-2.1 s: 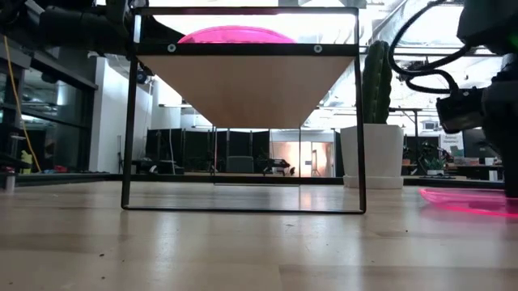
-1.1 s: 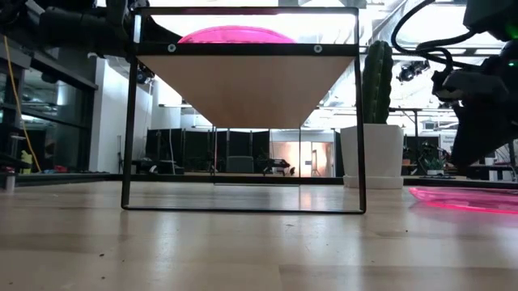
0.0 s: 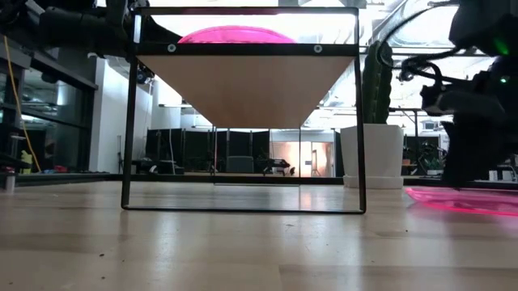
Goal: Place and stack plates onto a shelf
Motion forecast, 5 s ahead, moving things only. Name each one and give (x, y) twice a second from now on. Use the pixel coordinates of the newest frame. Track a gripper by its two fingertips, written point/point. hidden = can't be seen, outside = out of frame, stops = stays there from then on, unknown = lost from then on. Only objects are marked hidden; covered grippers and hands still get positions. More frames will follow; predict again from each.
translucent pink plate: (474, 200) (474, 200) (474, 200) (475, 201) (477, 202) (469, 188) (470, 136) (428, 78) (375, 21) (292, 19) (263, 34)
robot's left gripper: (195, 54)/(194, 46) (195, 54)/(194, 46) (195, 55)/(193, 47) (195, 55)/(193, 47) (195, 55)/(193, 47) (195, 55)/(193, 47) (195, 54)/(194, 46) (195, 50)/(194, 42) (196, 45)/(195, 38) stops
robot's right gripper: (444, 183)/(454, 187) (454, 179)/(463, 183) (513, 184)/outside outside outside (501, 163)/(501, 163) (492, 110)/(492, 111) (451, 43)/(451, 43) (385, 20)/(385, 20) (322, 30)/(322, 30) (297, 42)/(297, 42)

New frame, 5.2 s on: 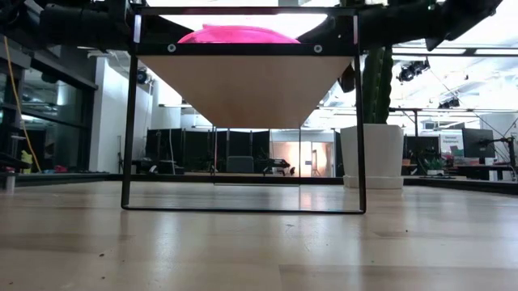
translucent pink plate: (252, 40) (242, 35) (240, 36) (239, 37) stops
robot's left gripper: (196, 42)/(195, 35) (196, 42)/(195, 35) (196, 42)/(195, 35) (196, 43)/(195, 35) (196, 43)/(195, 35) (196, 46)/(195, 39) (188, 30)/(185, 22) (146, 17)/(146, 17) (139, 28)/(139, 28) (138, 57)/(138, 57) (139, 63)/(139, 63)
robot's right gripper: (291, 47)/(291, 47) (279, 50)/(279, 50) (276, 49)/(276, 49) (277, 51)/(277, 52) (278, 32)/(280, 54) (324, 43)/(328, 58) (347, 69)/(349, 76) (350, 62)/(350, 63) (350, 62)/(350, 62) (365, 58)/(365, 58) (382, 78)/(382, 78)

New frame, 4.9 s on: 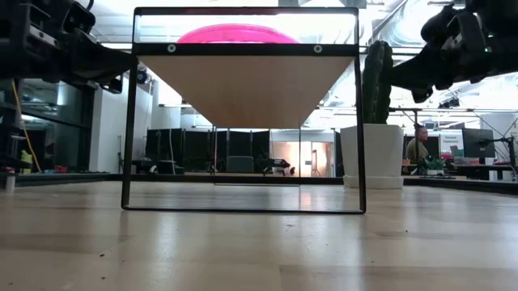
robot's left gripper: (139, 62)/(139, 62) (139, 63)/(139, 63) (135, 77)/(135, 77) (128, 73)/(128, 73) (125, 63)/(125, 63) stops
robot's right gripper: (378, 77)/(378, 77) (395, 91)/(395, 91) (402, 97)/(402, 97) (402, 100)/(402, 100) (406, 60)/(406, 60) (406, 71)/(406, 71) stops

